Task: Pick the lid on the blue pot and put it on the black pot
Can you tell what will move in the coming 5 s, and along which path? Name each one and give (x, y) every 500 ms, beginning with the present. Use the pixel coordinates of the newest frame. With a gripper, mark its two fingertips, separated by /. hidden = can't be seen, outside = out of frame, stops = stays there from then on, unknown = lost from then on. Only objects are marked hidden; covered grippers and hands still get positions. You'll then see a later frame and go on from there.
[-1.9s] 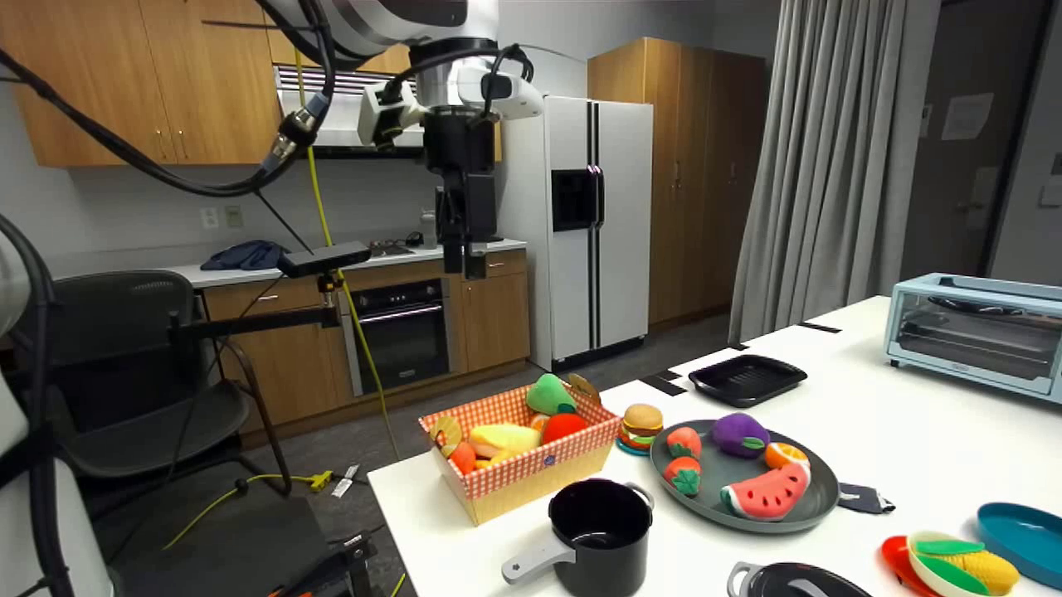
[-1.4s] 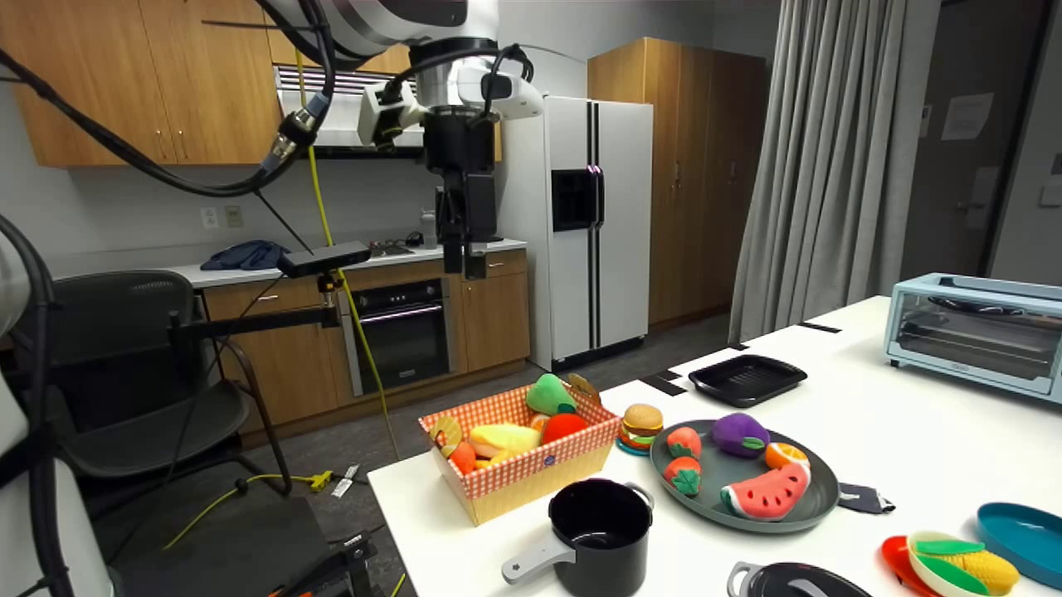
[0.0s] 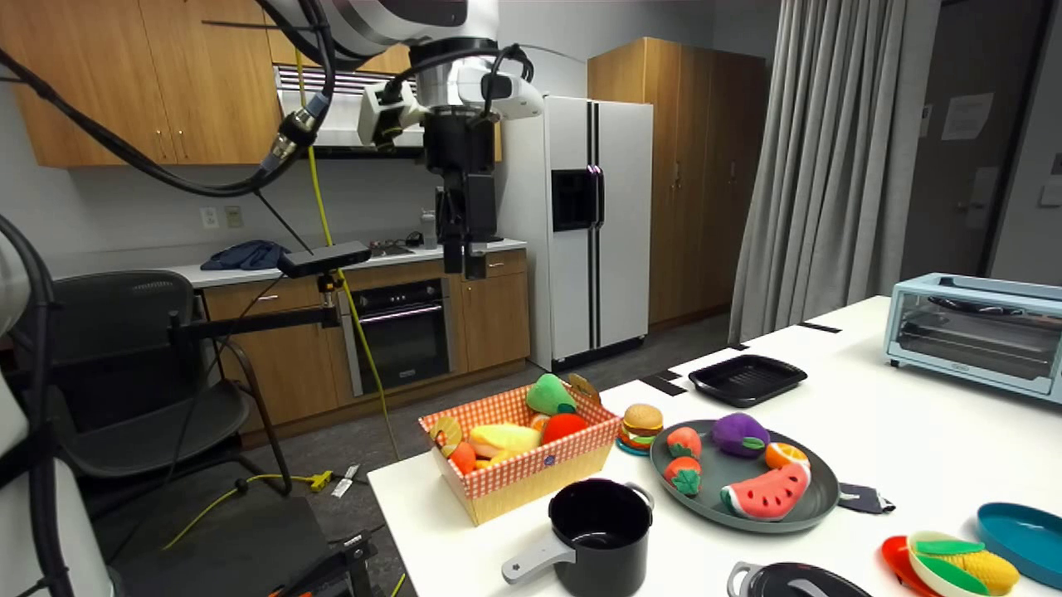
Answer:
gripper: (475, 278)/(454, 273) (475, 280)/(454, 274) (483, 317)/(466, 306) (528, 382)/(523, 360) (580, 436)/(593, 406) (624, 466)/(653, 435) (673, 498)/(710, 469) (679, 494)/(716, 466) (680, 527)/(721, 499) (731, 545)/(784, 520) (754, 584)/(829, 569)

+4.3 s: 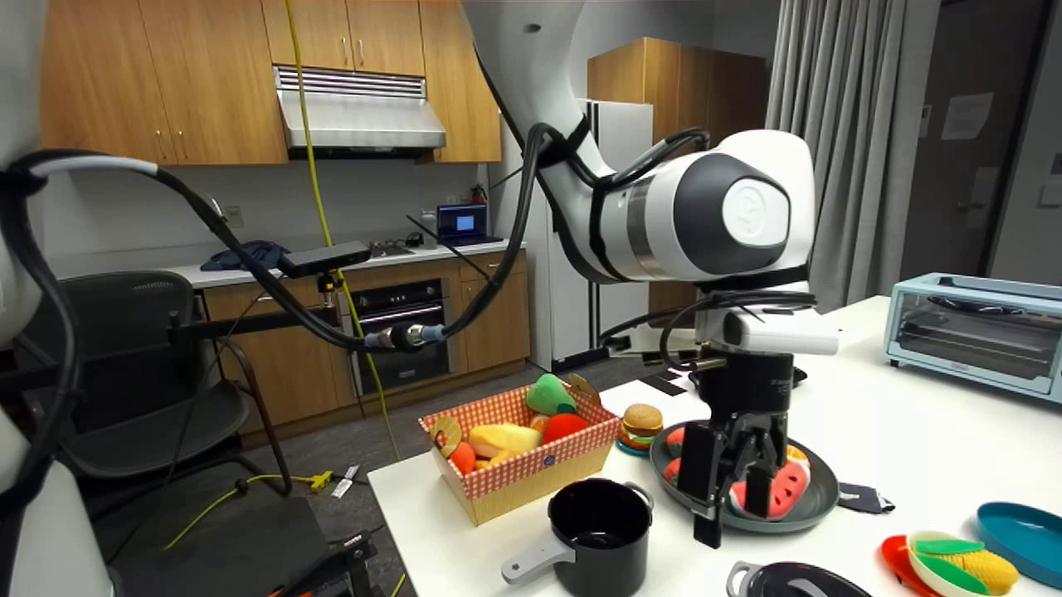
glass lid with grey knob: (810, 594) (810, 594) (810, 594) (810, 594) (810, 594) (810, 594) (810, 594) (787, 555) (761, 511) (735, 467) (685, 469)
gripper: (708, 541)/(754, 514) (746, 562)/(810, 542) outside/(847, 588) outside outside outside outside (843, 574)/(861, 571) (806, 498)/(819, 493) (732, 464)/(741, 459) (686, 468)/(692, 463)

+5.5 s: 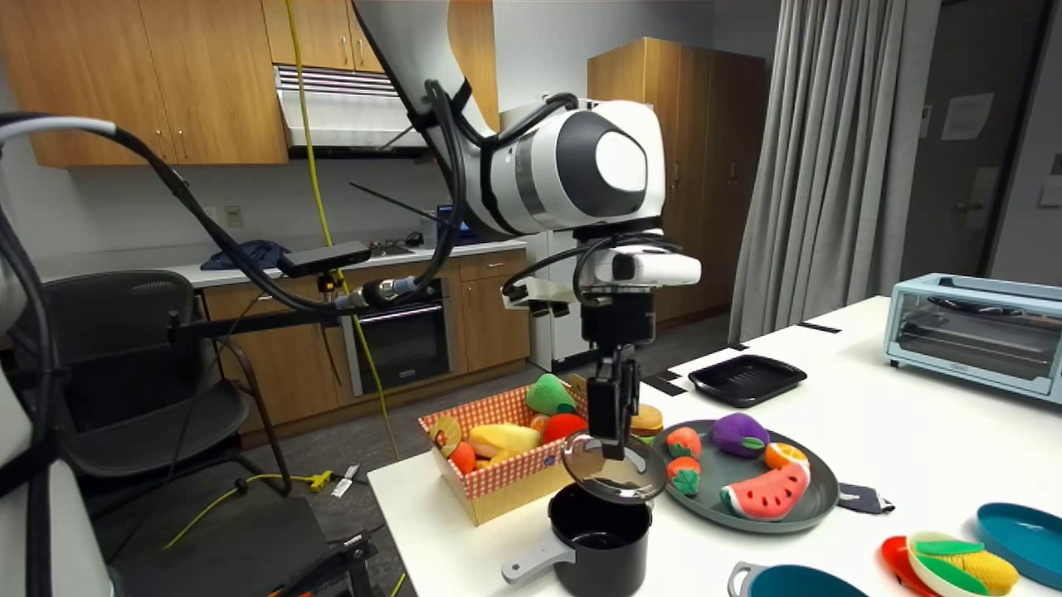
glass lid with grey knob: (614, 466) (584, 465) (577, 494) (602, 502) (611, 501) (616, 498) (620, 495) stops
gripper: (614, 464)/(618, 458) (584, 461)/(587, 455) (579, 495)/(581, 489) (602, 509)/(603, 502) (623, 504)/(624, 497) (620, 511)/(621, 501) (617, 512)/(621, 484) (618, 509)/(622, 478) (626, 509)/(631, 477) (632, 506)/(638, 474) (630, 491)/(638, 461)

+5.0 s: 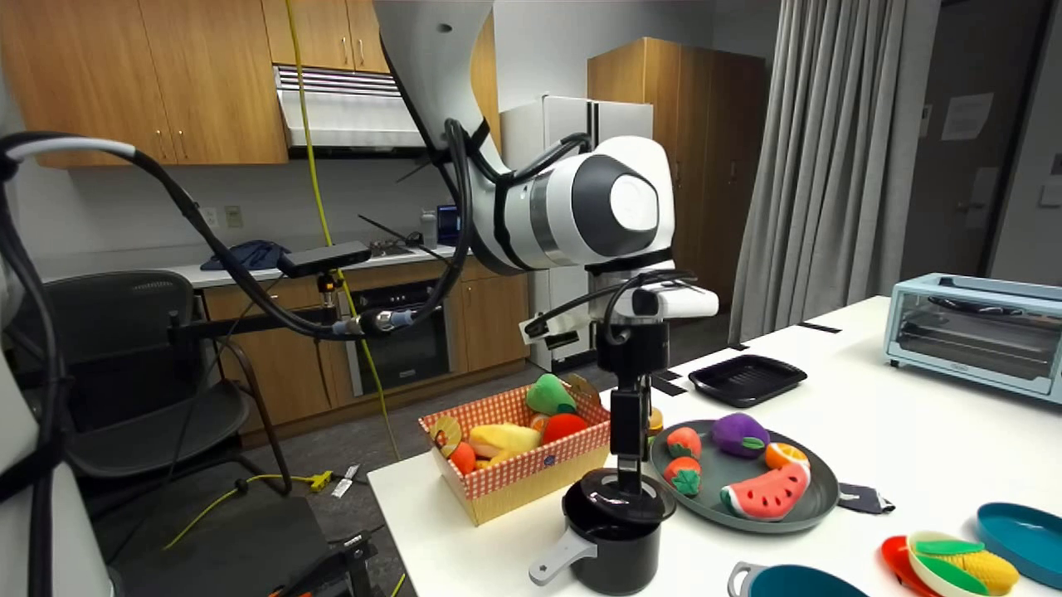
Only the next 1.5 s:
gripper: (630, 491)/(638, 461) (611, 440)/(609, 413) (619, 422)/(590, 390) (641, 443)/(596, 401)

